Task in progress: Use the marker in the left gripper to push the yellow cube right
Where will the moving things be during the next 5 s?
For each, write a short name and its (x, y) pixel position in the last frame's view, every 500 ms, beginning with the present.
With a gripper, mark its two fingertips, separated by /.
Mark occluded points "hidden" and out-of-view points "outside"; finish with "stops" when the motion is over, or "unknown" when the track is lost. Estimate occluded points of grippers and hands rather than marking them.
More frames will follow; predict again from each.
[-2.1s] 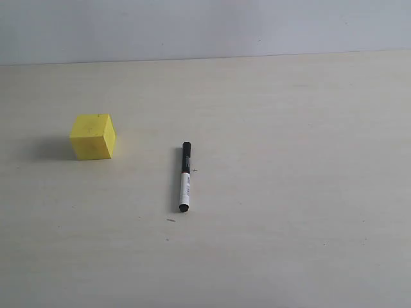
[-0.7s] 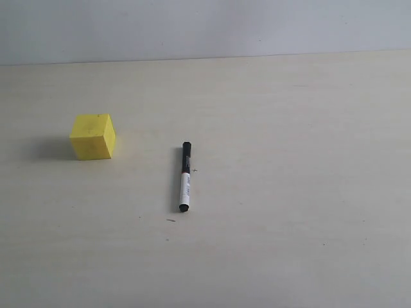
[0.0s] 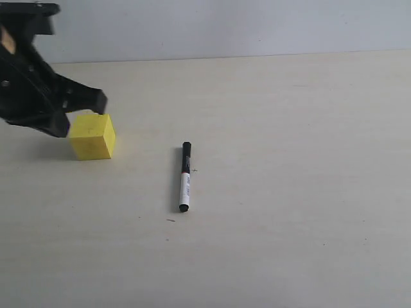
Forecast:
black and white marker: (186, 177) (186, 177) (186, 177) (186, 177) (185, 178) (178, 164) (168, 141) hidden (6, 95) (13, 150) (15, 151)
robot's left gripper: (63, 134)/(64, 134) (165, 148)/(165, 148) (173, 171)/(185, 172) (169, 182)/(194, 185) (170, 185)/(195, 188) (178, 196)/(190, 199) (90, 103)/(104, 108) outside outside outside (8, 146)/(5, 156)

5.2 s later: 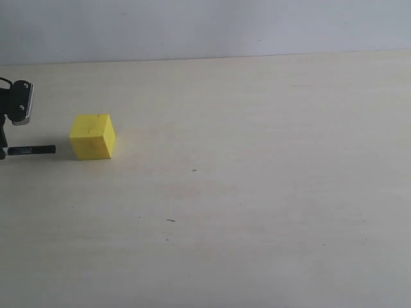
yellow cube: (92, 137) (102, 137) (116, 136) (135, 135) (160, 133) (168, 133) (183, 133) (196, 133) (202, 133) (207, 132) (207, 132)
black and white marker: (15, 151) (41, 144) (60, 141) (73, 140) (76, 138) (107, 144) (126, 138) (142, 132) (146, 124) (150, 119) (150, 113)
robot's left gripper: (4, 150)/(1, 159) (16, 142)/(13, 151) (54, 140)/(51, 150) (84, 137)/(82, 147) (69, 138)/(68, 148) (99, 143)/(97, 152) (118, 131)/(117, 141) (141, 133)/(139, 144) (141, 121)/(140, 131) (143, 119)/(143, 129) (145, 116)/(145, 126)

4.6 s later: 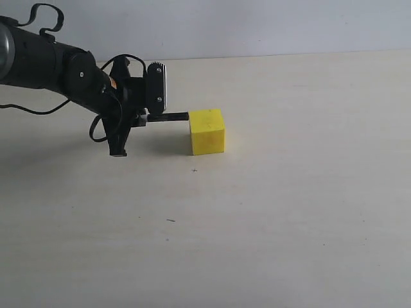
yellow cube: (207, 132) (207, 132) (207, 132) (207, 132) (240, 131) (266, 131) (276, 130) (288, 130) stops
black and white marker: (151, 118) (150, 112) (134, 129) (137, 137) (179, 128) (188, 128) (216, 138) (209, 142) (178, 140) (141, 145) (120, 136)
robot's left gripper: (145, 118)/(144, 129) (143, 114)/(144, 124) (126, 132)/(127, 141) (132, 138)/(132, 147) (172, 129)/(172, 138) (180, 130)/(181, 139) (220, 137)/(220, 147) (201, 143)/(201, 152) (172, 138)/(174, 148) (131, 144)/(133, 154) (61, 149)/(67, 159)

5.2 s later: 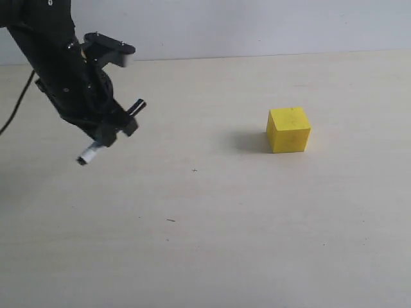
black and white marker: (111, 132) (136, 140) (161, 147) (186, 155) (188, 160) (189, 166) stops
robot's left gripper: (101, 140)/(111, 146) (166, 138)/(177, 136) (171, 157)/(183, 156) (182, 165)/(194, 163) (185, 169)/(196, 168) (185, 177)/(196, 175) (177, 176)/(209, 171) (165, 97)/(166, 97) (53, 86)/(53, 86) (28, 70)/(28, 70) (24, 69)/(24, 69)

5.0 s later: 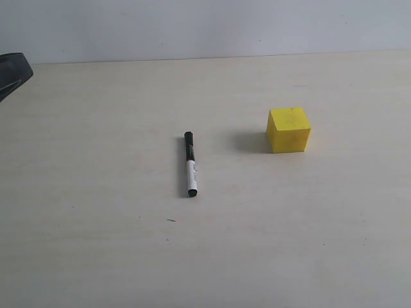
robot's left gripper: (24, 69)/(24, 69) outside outside outside outside outside outside stops

